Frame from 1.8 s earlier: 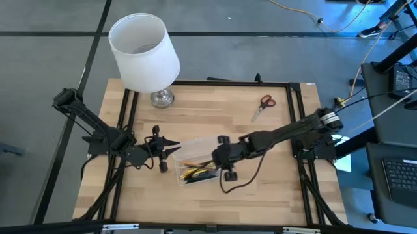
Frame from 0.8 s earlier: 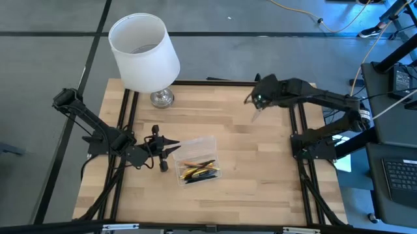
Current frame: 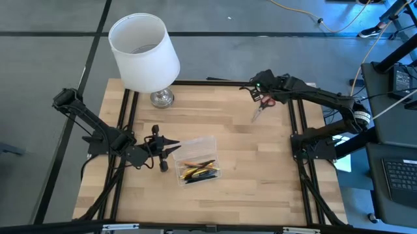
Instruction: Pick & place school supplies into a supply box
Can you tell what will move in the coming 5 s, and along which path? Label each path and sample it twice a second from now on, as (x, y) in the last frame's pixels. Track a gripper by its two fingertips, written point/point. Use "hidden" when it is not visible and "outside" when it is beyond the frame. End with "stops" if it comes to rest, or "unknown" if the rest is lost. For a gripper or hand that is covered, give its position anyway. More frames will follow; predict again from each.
red-handled scissors: (264, 107) (264, 107) (264, 107) (264, 107) (263, 107) (259, 109) (250, 126) (245, 143) (244, 152) (247, 157) (249, 160)
robot's right gripper: (266, 85)/(269, 84) (265, 92)/(270, 90) (264, 97)/(271, 96) (264, 100)/(271, 100) (262, 103)/(269, 103) (259, 107)/(264, 106) (249, 121)/(254, 119) (243, 142)/(246, 138) (239, 144)/(243, 142) (244, 144)/(248, 141) (242, 159)/(244, 155)

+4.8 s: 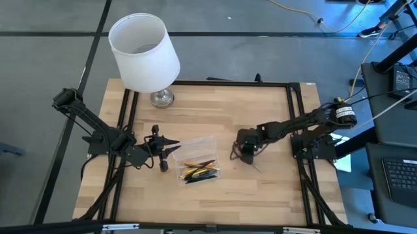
red-handled scissors: (248, 161) (250, 158) (251, 156) (251, 155) (250, 155) (250, 154) (235, 157) (220, 160) (204, 163) (195, 165) (195, 165)
robot's right gripper: (243, 154)/(245, 149) (240, 159)/(243, 156) (242, 158)/(244, 153) (245, 155)/(244, 150) (242, 154)/(242, 150) (242, 154)/(242, 151) (235, 156)/(235, 152) (209, 166)/(209, 162) (197, 171)/(196, 167) (189, 169)/(189, 165) (190, 168)/(190, 164)

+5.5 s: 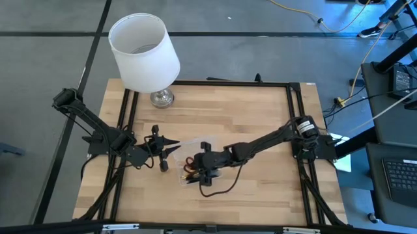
robot's left gripper: (180, 142)/(181, 145) (180, 142)/(181, 145) (181, 152)/(181, 155) (178, 167)/(177, 170) (185, 173)/(185, 176) (185, 176)/(184, 179) (185, 172)/(183, 175) stops

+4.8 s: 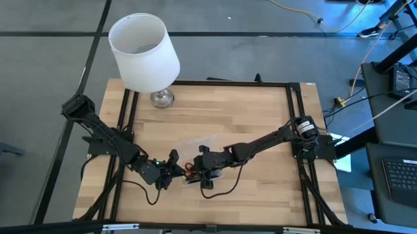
robot's left gripper: (185, 172)/(184, 175) (185, 173)/(185, 174) (185, 174)/(184, 174) (182, 181)/(182, 181) (185, 191)/(185, 191) (185, 193)/(185, 193) (186, 189)/(186, 189) (186, 187)/(186, 187) (186, 185)/(186, 185) (186, 182)/(186, 183) (185, 187)/(185, 187)
robot's right gripper: (191, 173)/(191, 168) (191, 173)/(191, 168) (191, 174)/(191, 169) (214, 172)/(213, 167) (221, 147)/(222, 142) (213, 127)/(214, 122) (205, 133)/(205, 128) (206, 141)/(205, 136) (207, 156)/(206, 151) (206, 169)/(205, 164) (205, 170)/(204, 165)

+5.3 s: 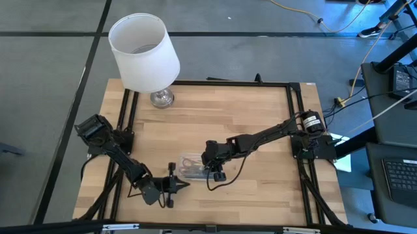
robot's left gripper: (190, 185)/(190, 185) (196, 175)/(196, 175) (197, 173)/(197, 173) (197, 174)/(197, 175) (197, 175)/(197, 175) (197, 175)/(197, 175) (197, 175)/(197, 175) (197, 175)/(197, 175) (197, 176)/(197, 176) (195, 185)/(195, 185) (196, 189)/(196, 189)

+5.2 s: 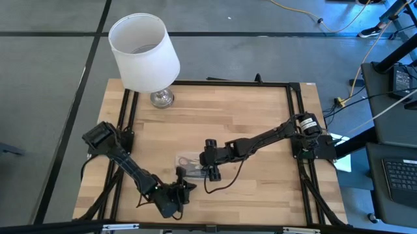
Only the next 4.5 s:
red-handled scissors: (192, 165) (193, 165) (193, 164) (195, 163) (195, 163) (195, 164) (196, 165) (199, 166) stops
clear plastic supply box: (197, 166) (197, 166) (198, 165) (199, 163) (199, 164) (199, 165) (201, 166) (203, 167) stops
robot's left gripper: (196, 187)/(196, 187) (197, 182)/(197, 182) (197, 180)/(197, 180) (198, 175)/(198, 175) (195, 170)/(195, 170) (190, 163)/(190, 163) (189, 166)/(189, 166) (189, 166)/(189, 166) (187, 163)/(187, 164) (178, 153)/(178, 153)
robot's right gripper: (204, 169)/(203, 157) (204, 169)/(203, 157) (205, 169)/(203, 157) (206, 169)/(205, 158) (207, 169)/(205, 157) (208, 171)/(205, 160) (209, 172)/(206, 160) (208, 172)/(205, 160) (215, 177)/(212, 164) (241, 169)/(239, 156)

